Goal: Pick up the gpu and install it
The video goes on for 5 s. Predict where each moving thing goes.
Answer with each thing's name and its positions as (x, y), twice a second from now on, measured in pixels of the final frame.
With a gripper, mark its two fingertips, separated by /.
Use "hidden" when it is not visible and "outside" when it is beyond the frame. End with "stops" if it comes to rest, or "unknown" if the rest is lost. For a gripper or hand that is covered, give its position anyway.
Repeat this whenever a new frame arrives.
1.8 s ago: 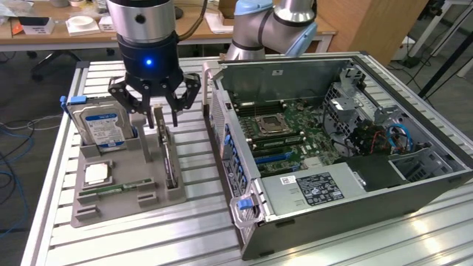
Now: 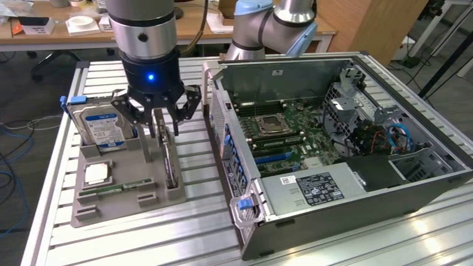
gripper: (175, 133)/(155, 135) (175, 136)/(155, 137) (176, 138)/(155, 140) (176, 141)/(156, 142) (176, 143)/(156, 145) (176, 145)/(157, 147) (176, 147)/(156, 149) (175, 149)/(156, 151) (175, 151)/(156, 153) (175, 154)/(156, 156) (176, 155)/(157, 158)

